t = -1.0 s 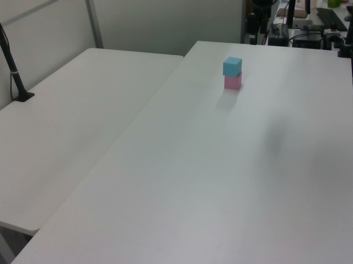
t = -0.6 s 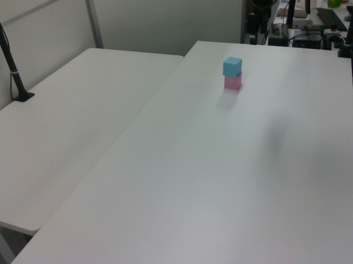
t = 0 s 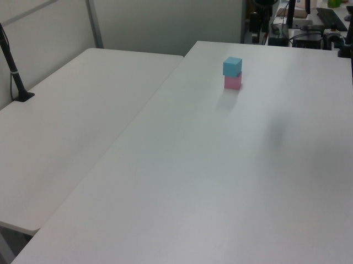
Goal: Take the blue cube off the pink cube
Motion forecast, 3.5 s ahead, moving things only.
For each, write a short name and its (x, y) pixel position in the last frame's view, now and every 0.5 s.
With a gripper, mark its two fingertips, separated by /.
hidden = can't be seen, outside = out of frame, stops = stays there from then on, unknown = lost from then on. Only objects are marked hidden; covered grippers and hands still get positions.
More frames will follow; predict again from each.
blue cube: (232, 67) (232, 67) (232, 67) (232, 67) (229, 63) (211, 88) (207, 108) (210, 113)
gripper: (264, 33)/(256, 43) (255, 43)/(245, 53) (242, 55)/(232, 64) (238, 62)/(228, 71) (233, 60)/(226, 67) (213, 84)/(207, 92) (210, 101)/(203, 112) (215, 88)/(207, 100)

